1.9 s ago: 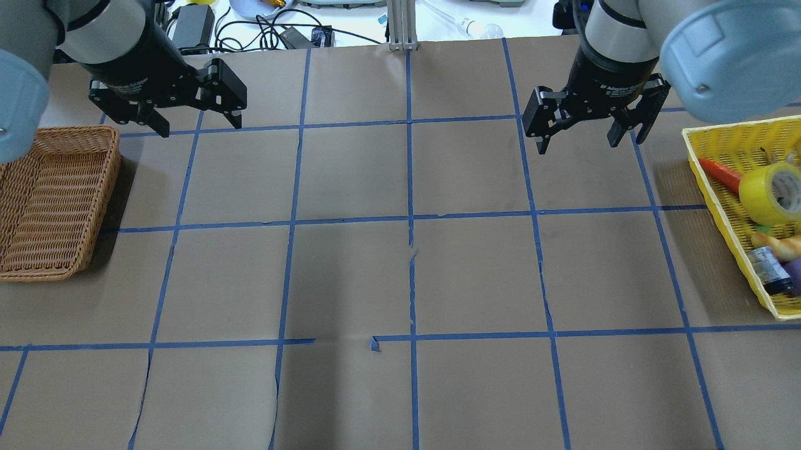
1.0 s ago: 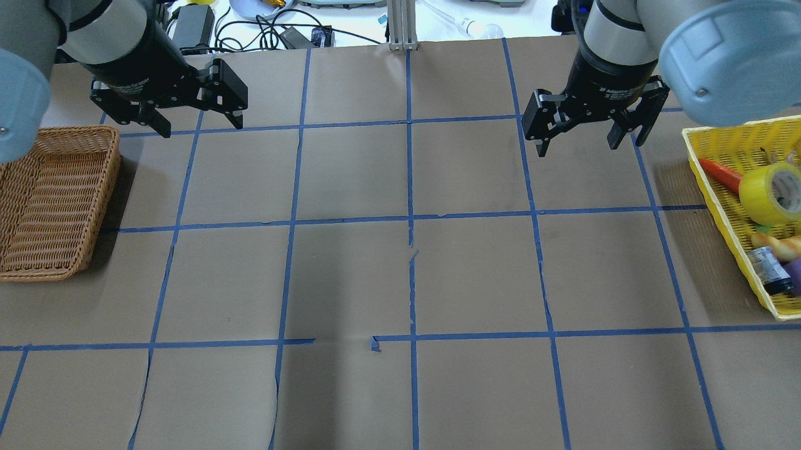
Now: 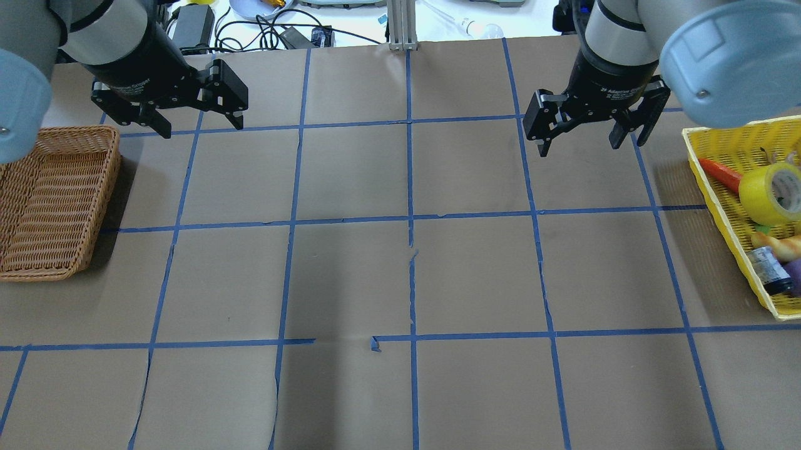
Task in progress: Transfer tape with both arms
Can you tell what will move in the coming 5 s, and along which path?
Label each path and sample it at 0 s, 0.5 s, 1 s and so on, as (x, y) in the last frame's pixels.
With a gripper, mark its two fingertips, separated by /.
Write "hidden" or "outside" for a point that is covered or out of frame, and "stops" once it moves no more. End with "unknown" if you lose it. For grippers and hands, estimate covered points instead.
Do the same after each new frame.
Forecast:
yellow tape roll: (772, 194) (772, 194) (772, 194) (772, 194) (772, 194) (772, 194) (772, 194) (774, 196) (779, 203) (754, 198) (689, 178)
orange toy carrot: (736, 186) (736, 186) (736, 186) (736, 186) (736, 186) (736, 186) (736, 186) (740, 187) (753, 188) stops
robot's right gripper: (544, 151)/(609, 144) (543, 153)/(609, 145) (542, 153)/(607, 145) (569, 147)/(636, 139) (692, 111)/(762, 112) (785, 127)/outside (778, 157)/outside (760, 172)/outside (757, 183)/(785, 195) (771, 186)/(782, 190) (756, 156)/(769, 160)

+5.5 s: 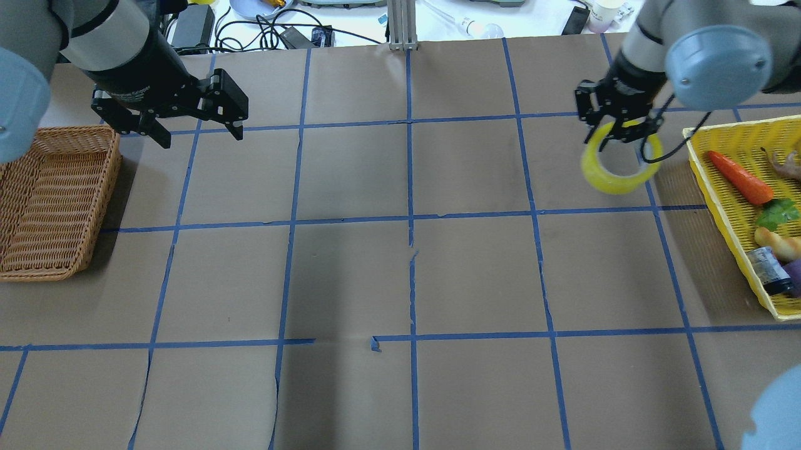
yellow tape roll: (621, 157) (529, 211) (437, 264) (410, 290) stops
robot's left gripper: (172, 143)/(237, 134) (171, 142)/(237, 133) (170, 142)/(236, 133) (170, 142)/(236, 133) (170, 142)/(236, 133) (172, 144)/(238, 135) (197, 168)/(261, 156) (293, 214)/(350, 208) (340, 276)/(391, 270) (352, 278)/(400, 272) (358, 289)/(398, 284)
robot's right gripper: (594, 141)/(605, 147) (453, 187)/(461, 194) (398, 243)/(406, 251) (388, 269)/(395, 276) (384, 266)/(397, 280) (385, 213)/(411, 239) (466, 145)/(514, 168) (575, 137)/(638, 144) (581, 148)/(646, 146) (580, 149)/(645, 146) (575, 149)/(639, 147)

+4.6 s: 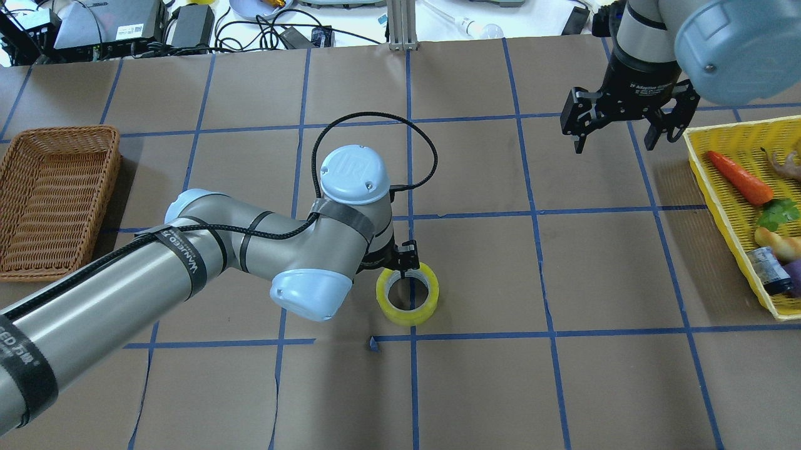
yellow tape roll: (407, 292) (407, 291) (403, 280) (372, 224) (183, 170) (53, 166) (46, 173) (56, 190) (63, 195) stops
robot's left gripper: (354, 278)/(401, 273) (359, 289)/(398, 284) (376, 286)/(388, 285) (344, 231)/(355, 230) (169, 173)/(181, 171) (13, 170)/(24, 170) (19, 169)/(29, 170) (27, 185)/(37, 187) (35, 138)/(74, 147) (151, 109)/(203, 114) (216, 122)/(279, 119)
robot's right gripper: (580, 148)/(645, 146) (574, 149)/(638, 147) (573, 150)/(637, 148) (573, 151)/(637, 149) (574, 151)/(637, 149) (575, 150)/(639, 149) (576, 152)/(639, 150) (575, 156)/(637, 155) (574, 162)/(637, 161) (572, 152)/(635, 150) (571, 143)/(634, 140)

